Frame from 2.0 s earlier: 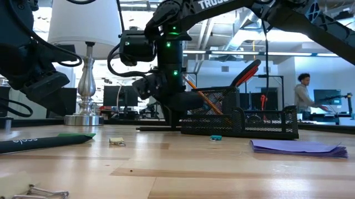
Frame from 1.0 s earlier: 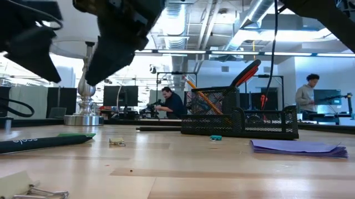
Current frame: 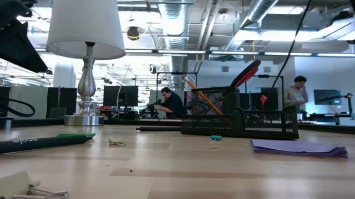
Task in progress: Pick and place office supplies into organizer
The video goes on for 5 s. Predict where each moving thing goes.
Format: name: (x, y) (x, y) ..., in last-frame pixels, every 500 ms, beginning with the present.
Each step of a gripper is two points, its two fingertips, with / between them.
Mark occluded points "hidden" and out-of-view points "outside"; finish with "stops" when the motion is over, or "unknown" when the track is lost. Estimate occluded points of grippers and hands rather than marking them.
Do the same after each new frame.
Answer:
orange pencil: hidden hidden hidden hidden hidden hidden hidden hidden hidden (58, 110) (136, 39)
black pen with white logo: (40, 143) (40, 143) (40, 143) (40, 143) (40, 143) (43, 143) (43, 143) (46, 143) (49, 142) stops
robot's left gripper: (39, 70)/(43, 70) (24, 82)/(20, 87) (25, 73)/(5, 69) outside outside outside outside outside outside (42, 106)/(42, 106) (140, 37)/(140, 37)
robot's right gripper: outside outside/(155, 1) (162, 10)/(162, 15) (188, 19)/(187, 23) outside outside outside outside outside outside outside

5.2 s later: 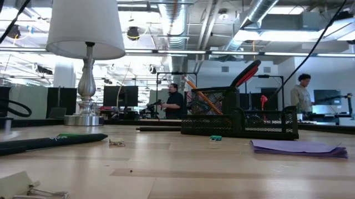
orange pencil: (175, 3) (211, 23) (221, 44) (216, 66) (212, 83) (213, 84) (219, 86) stops
black mesh desk organizer: (239, 115) (239, 115) (237, 115) (233, 115) stops
robot's left gripper: outside outside (230, 4)/(230, 4) (227, 42)/(227, 42) (222, 49)/(223, 49) (222, 49)/(226, 47) (226, 29)/(232, 24) outside outside outside outside

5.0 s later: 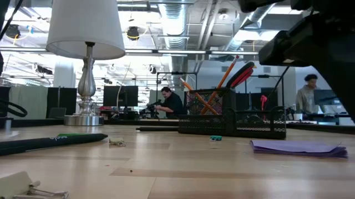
robot's right gripper: outside outside outside outside/(349, 99) outside/(346, 122) outside outside outside outside outside outside

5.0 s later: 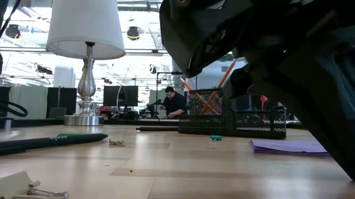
orange pencil: hidden (316, 78) (249, 15) (218, 18) (196, 37) (183, 54) (185, 67) (188, 76) (192, 78) (197, 83) (201, 93)
robot's right gripper: outside (263, 60)/(263, 60) outside outside (161, 15)/(161, 15) (176, 24)/(176, 24) (168, 35)/(168, 35) (168, 52)/(168, 52) (170, 54)/(170, 54) (176, 58)/(176, 58) (178, 70)/(179, 70)

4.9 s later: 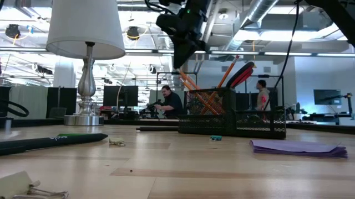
orange pencil: (200, 92) (202, 95) (204, 97) stops
robot's left gripper: outside outside outside (111, 11)/(112, 9) (89, 1)/outside (104, 44)/(104, 35) (120, 71)/(123, 66) (132, 112)/(136, 111) (135, 124)/(141, 125) (137, 131)/(145, 132) (140, 139)/(149, 138)
robot's right gripper: (175, 69)/(175, 69) (181, 70)/(185, 71) (172, 9)/(174, 15) outside outside outside/(263, 3) (230, 38)/(229, 44) (236, 44)/(233, 52) (244, 45)/(241, 53) stops

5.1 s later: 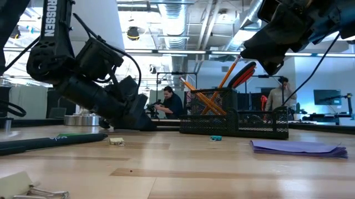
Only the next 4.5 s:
orange pencil: (220, 86) (220, 86) (222, 86) (229, 87) (231, 87) (232, 87) (232, 87) (229, 87) (226, 87) (225, 87)
orange pencil: (205, 98) (205, 98) (206, 98) (213, 98) (213, 98) (213, 98) (213, 98) (211, 98) stops
slim black pen: (162, 129) (162, 128) (164, 125) (161, 106) (158, 60) (178, 50) (197, 67) (199, 80) (203, 84) (205, 86)
black mesh desk organizer: (232, 116) (232, 116) (235, 116) (245, 116) (245, 116) (245, 116) (245, 116) (243, 116) stops
robot's left gripper: (141, 138)/(150, 138) (147, 141)/(150, 141) (155, 133)/(156, 133) (145, 108)/(146, 108) (139, 40)/(139, 40) (166, 44)/(166, 44) (189, 46)/(188, 47) (188, 64)/(187, 65) (191, 65)/(189, 65) (201, 63)/(194, 65)
robot's right gripper: (246, 47)/(242, 55) (246, 47)/(242, 54) (246, 47)/(242, 54) (246, 46)/(242, 54) outside/(268, 3) outside outside outside outside outside

